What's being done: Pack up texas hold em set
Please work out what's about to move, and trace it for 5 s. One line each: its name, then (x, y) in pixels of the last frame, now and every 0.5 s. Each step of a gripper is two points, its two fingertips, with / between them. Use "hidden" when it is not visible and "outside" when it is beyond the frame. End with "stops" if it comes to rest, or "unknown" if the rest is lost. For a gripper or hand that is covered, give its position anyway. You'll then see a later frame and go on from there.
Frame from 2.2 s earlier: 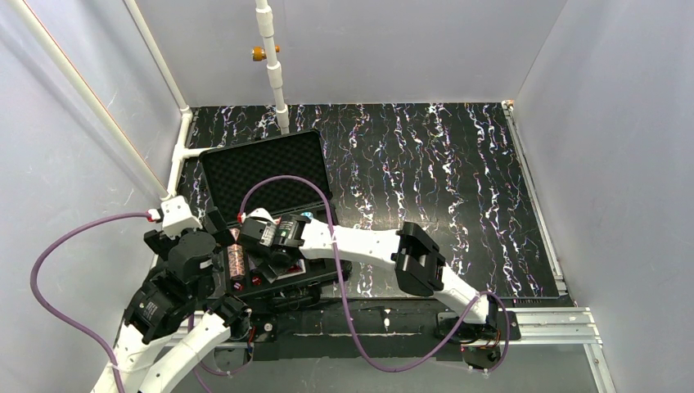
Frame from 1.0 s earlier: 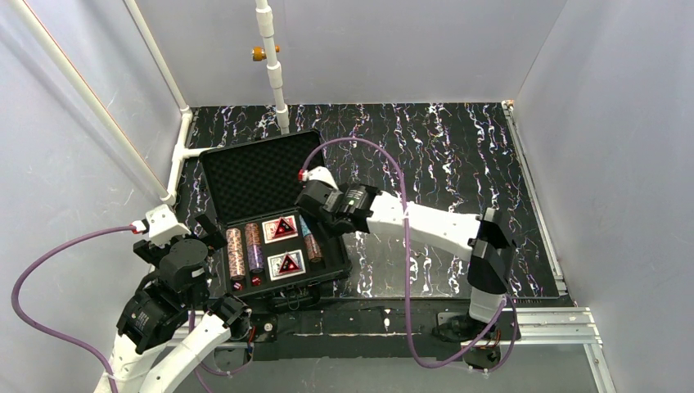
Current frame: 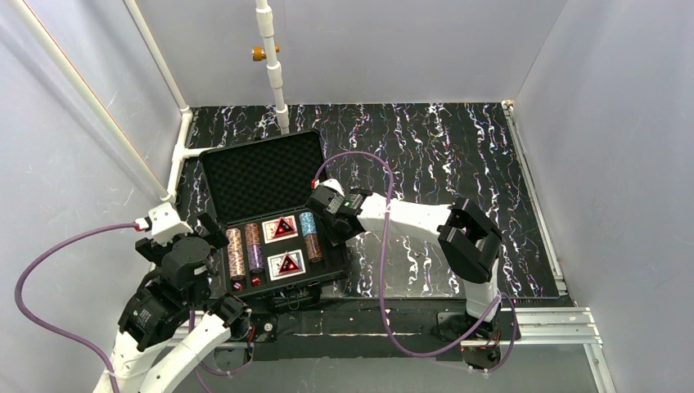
black poker set case: (275, 216) (275, 216) (278, 215) (290, 209) (316, 202) (340, 198) (357, 195) stops
robot's right gripper: (338, 239)/(351, 233) (341, 237)/(345, 236) (344, 236)/(345, 235) (361, 226)/(362, 226) (385, 221)/(386, 221) (412, 225)/(413, 225) (412, 209)/(441, 212) (411, 157)/(442, 160) (410, 105)/(437, 109) (425, 103)/(441, 110) (422, 114)/(429, 118)

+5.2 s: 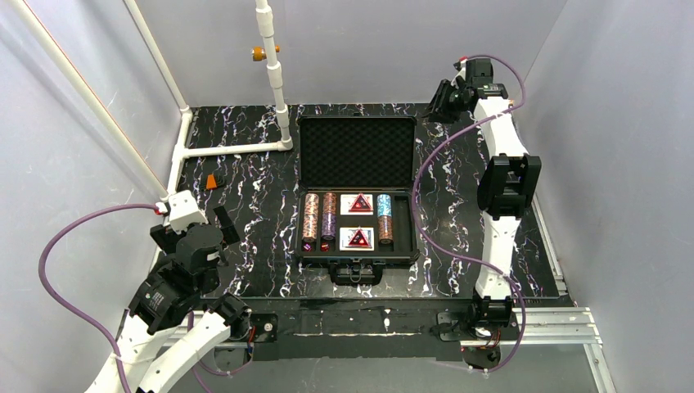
black poker set case: (357, 195) (357, 195) (357, 195) (357, 197) (357, 200) (357, 204) (358, 209) (358, 216) (357, 227) stops
robot's left gripper: (186, 229)/(223, 217) (187, 229)/(225, 217) (187, 228)/(225, 217) (187, 229)/(225, 217) (187, 229)/(224, 217) (187, 229)/(225, 217) (187, 229)/(225, 217) (187, 229)/(225, 217) (191, 227)/(228, 217) (233, 215)/(267, 218) (288, 212)/(311, 224)
robot's right gripper: (422, 113)/(429, 118) (413, 120)/(415, 122) (405, 126)/(407, 127) (401, 134)/(402, 134) (398, 123)/(399, 123) (390, 138)/(391, 139) (382, 145)/(383, 145) (375, 155)/(376, 155) (372, 165)/(377, 164) (377, 190)/(394, 186) (391, 216)/(406, 213)

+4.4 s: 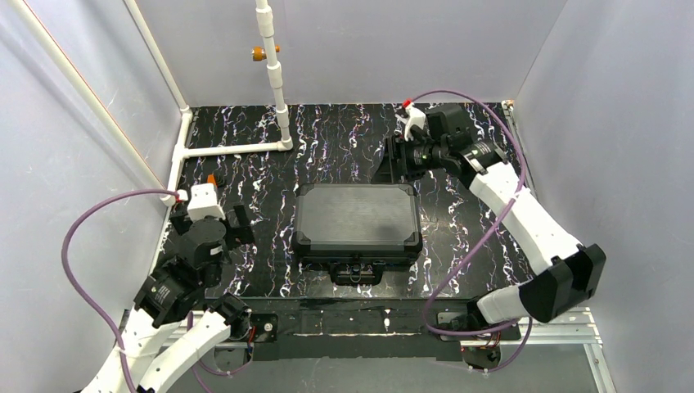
robot's left gripper: (209, 219)/(246, 215) (272, 214)/(300, 225) (304, 205)/(323, 217) (321, 214)/(335, 225) (331, 223)/(338, 229) (338, 235)/(338, 235) (336, 237)/(336, 237) stops
robot's right gripper: (371, 180)/(388, 176) (387, 209)/(403, 206) (392, 226)/(407, 221) (378, 253)/(393, 244) (370, 278)/(378, 270) (367, 290)/(374, 283) (371, 288)/(377, 283) (364, 287)/(367, 285) (360, 286)/(362, 285) (359, 284)/(362, 283) (357, 280)/(359, 278)

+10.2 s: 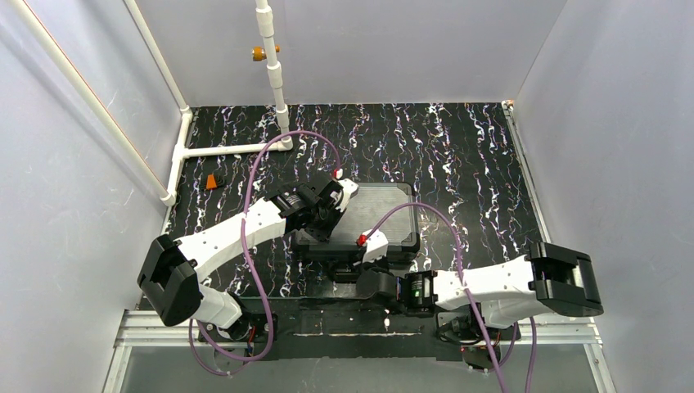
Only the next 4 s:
robot's left gripper: (331, 236)/(331, 236) (331, 236)/(331, 236) (331, 236)/(331, 236) (328, 233)/(328, 233) (323, 234)/(323, 234) (309, 222)/(321, 231) (288, 204)/(318, 222) (255, 190)/(290, 205) (211, 208)/(250, 215)
robot's right gripper: (358, 263)/(358, 263) (358, 266)/(358, 266) (358, 264)/(358, 264) (356, 258)/(356, 258) (363, 252)/(363, 252) (355, 249)/(375, 239) (349, 224)/(381, 207) (369, 201)/(406, 187) (439, 188)/(480, 182)

